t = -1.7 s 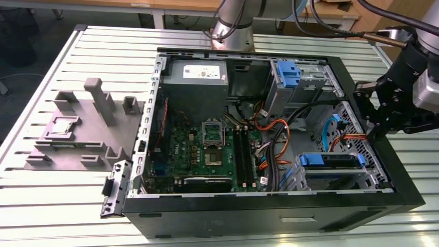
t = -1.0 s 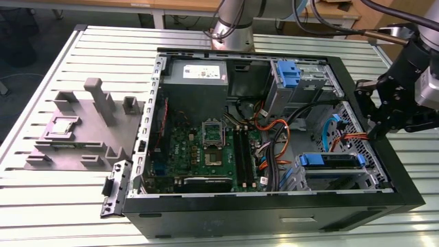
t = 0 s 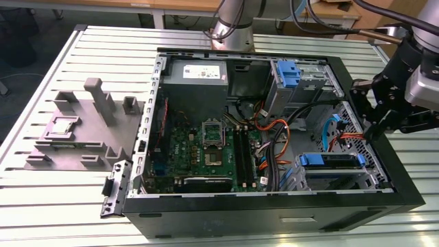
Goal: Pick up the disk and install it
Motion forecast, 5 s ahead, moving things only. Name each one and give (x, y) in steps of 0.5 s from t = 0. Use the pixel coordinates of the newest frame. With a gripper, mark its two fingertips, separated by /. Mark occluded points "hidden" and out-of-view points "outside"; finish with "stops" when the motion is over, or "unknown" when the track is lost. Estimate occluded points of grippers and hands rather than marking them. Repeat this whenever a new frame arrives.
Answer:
multicoloured power cable: (348, 139) (348, 139) (348, 139) (347, 140) (346, 140) (346, 140) (345, 140) (344, 141) (341, 141) stops
black robot gripper: (364, 136)/(366, 141) (363, 137)/(366, 142) (363, 138)/(365, 142) (362, 138)/(365, 143) (361, 139)/(364, 143) (360, 140)/(363, 144) (358, 141)/(362, 146) (357, 143)/(360, 147) (351, 144)/(355, 148) stops

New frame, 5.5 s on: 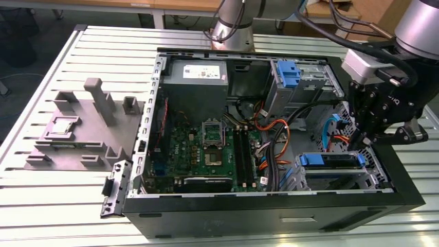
black robot gripper: (348, 146)/(351, 150) (346, 147)/(350, 150) (345, 147)/(349, 150) (343, 147)/(347, 150) (343, 149)/(347, 151) (343, 150)/(346, 153) (342, 151)/(345, 154) (341, 152)/(345, 155) stops

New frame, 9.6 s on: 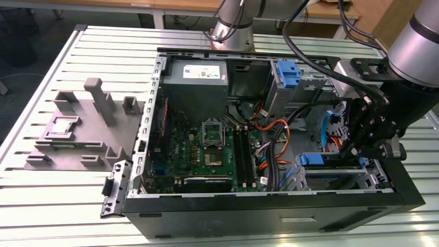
black robot gripper: (339, 156)/(342, 158) (340, 155)/(343, 158) (340, 154)/(344, 157) (342, 150)/(348, 155) (342, 148)/(348, 153) (342, 148)/(348, 152) (342, 148)/(348, 152) (340, 147)/(346, 152) (338, 147)/(344, 152) stops

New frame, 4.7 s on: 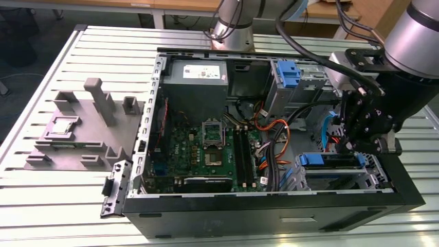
black robot gripper: (335, 147)/(341, 152) (335, 144)/(341, 150) (335, 142)/(342, 148) (336, 140)/(343, 145) (336, 137)/(343, 142) (335, 131)/(342, 136) (334, 126)/(342, 130) (333, 120)/(342, 124) (333, 120)/(339, 124) (333, 119)/(337, 123) (332, 115)/(337, 119)

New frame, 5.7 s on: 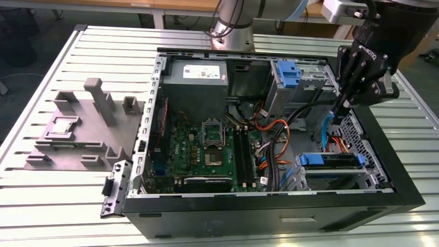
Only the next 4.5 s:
black robot gripper: (332, 113)/(338, 117) (331, 114)/(337, 123) (331, 115)/(337, 127) (332, 118)/(337, 128) (332, 119)/(337, 129) (330, 122)/(335, 131) (328, 125)/(333, 133) stops

